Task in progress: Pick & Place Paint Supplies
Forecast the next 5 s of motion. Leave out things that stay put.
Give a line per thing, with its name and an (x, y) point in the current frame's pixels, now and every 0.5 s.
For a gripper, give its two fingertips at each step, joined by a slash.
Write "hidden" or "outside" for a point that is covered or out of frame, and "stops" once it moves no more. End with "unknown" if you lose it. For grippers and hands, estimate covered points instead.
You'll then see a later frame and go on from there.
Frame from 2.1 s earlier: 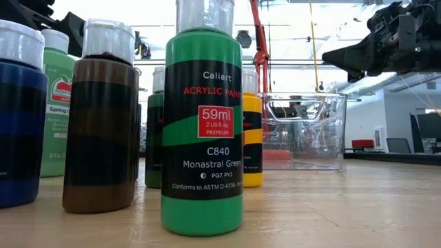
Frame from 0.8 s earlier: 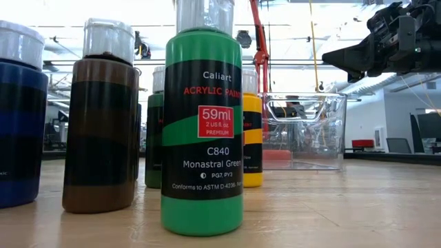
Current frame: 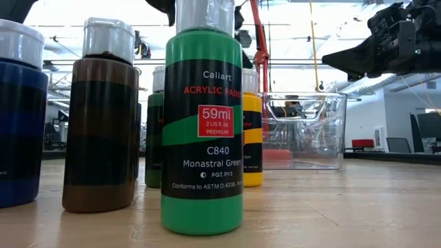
robot's left gripper: (248, 64)/(250, 62) (253, 84)/(255, 83) (247, 93)/(250, 91) (239, 64)/(245, 59) (136, 9)/outside (62, 8)/outside (48, 37)/outside (29, 25)/outside (24, 42)/outside (18, 7)/outside (19, 17)/outside

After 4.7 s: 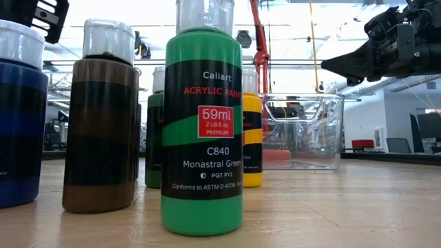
white paint bottle: hidden hidden hidden (247, 23) (263, 42) (278, 80) (276, 115) (271, 123) (268, 125) stops
robot's left gripper: (21, 13)/outside (5, 18)/outside outside outside (265, 6)/(267, 1) (276, 58)/(280, 55) (278, 78)/(281, 76) (276, 85)/(279, 83) (274, 83)/(279, 81) outside outside

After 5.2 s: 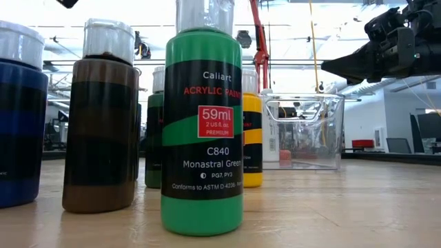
robot's left gripper: outside (122, 34)/(107, 21) (121, 80)/(105, 71) (132, 98)/(117, 91) (129, 96)/(110, 89) (135, 96)/(111, 89) (145, 83)/(105, 74) (129, 103)/(78, 91) (134, 111)/(99, 106) (136, 112)/(109, 109) (131, 101)/(117, 99)

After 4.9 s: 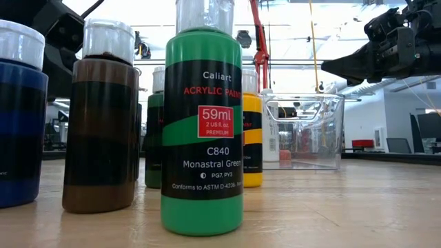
red paint bottle with black label: hidden hidden hidden (260, 70) (267, 103) (265, 128) (259, 134) hidden hidden hidden hidden
robot's left gripper: (132, 107)/(115, 104) (141, 77)/(131, 73) outside (255, 41)/(257, 37) (270, 80)/(273, 77) (271, 100)/(274, 98) (265, 109)/(268, 108) (264, 110)/(269, 109) (262, 70)/(267, 66) outside outside

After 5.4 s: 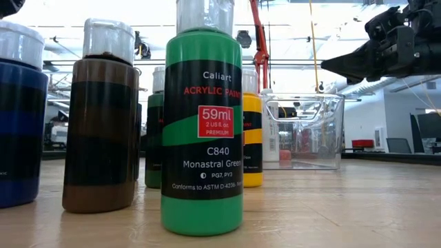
grey paint bottle with black label: hidden hidden hidden hidden hidden hidden hidden hidden (294, 83) (289, 113) (287, 125)
robot's left gripper: outside outside outside outside outside outside outside outside (297, 61)/(301, 59) (292, 86)/(297, 86) (291, 95)/(295, 94)

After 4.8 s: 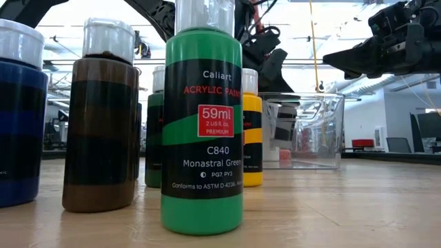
grey paint bottle with black label: (285, 123) (290, 129) (296, 134) stops
robot's left gripper: (291, 94)/(295, 94) (288, 97)/(295, 96) (288, 91)/(294, 90) outside (123, 49)/(122, 48) (143, 83)/(127, 76) (178, 96)/(164, 90) (189, 120)/(177, 118) (189, 112)/(179, 108) (198, 78)/(193, 74) outside

